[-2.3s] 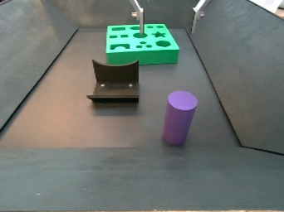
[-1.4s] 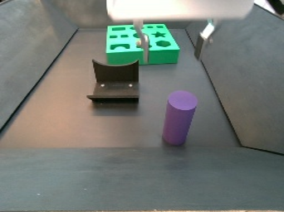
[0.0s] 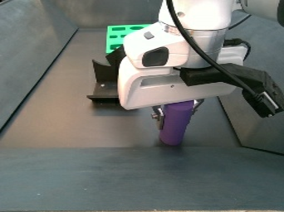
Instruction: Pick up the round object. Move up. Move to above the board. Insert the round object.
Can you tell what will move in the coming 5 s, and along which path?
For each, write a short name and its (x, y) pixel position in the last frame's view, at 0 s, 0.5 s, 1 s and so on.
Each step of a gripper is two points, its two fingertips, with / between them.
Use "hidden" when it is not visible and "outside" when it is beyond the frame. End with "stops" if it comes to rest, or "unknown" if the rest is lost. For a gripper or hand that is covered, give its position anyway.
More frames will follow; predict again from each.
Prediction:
purple cylinder: (176, 119) (177, 118) (178, 118) (180, 105) (188, 84) (203, 51) (215, 23) (204, 7) hidden hidden hidden
gripper: (164, 125)/(181, 122) (166, 124)/(183, 121) (166, 123)/(182, 120) (166, 115)/(184, 112) (171, 97)/(191, 94) (180, 68)/(205, 66) (193, 22)/(224, 22) outside outside outside outside

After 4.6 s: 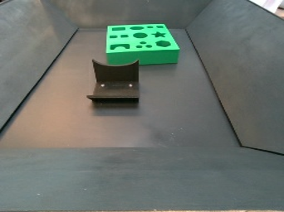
purple cylinder: hidden hidden hidden hidden hidden (147, 0) (145, 2) (145, 4) (145, 6) (142, 12) (141, 20)
gripper: outside outside outside outside outside outside outside (139, 1)/(150, 2) (139, 6)/(150, 7) (136, 15)/(147, 16) (134, 24)/(145, 25)

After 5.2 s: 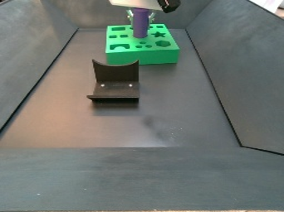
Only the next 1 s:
purple cylinder: (141, 23) (142, 27) (144, 29)
gripper: (135, 26)/(145, 27) (136, 29)/(146, 30) (138, 31)/(148, 32)

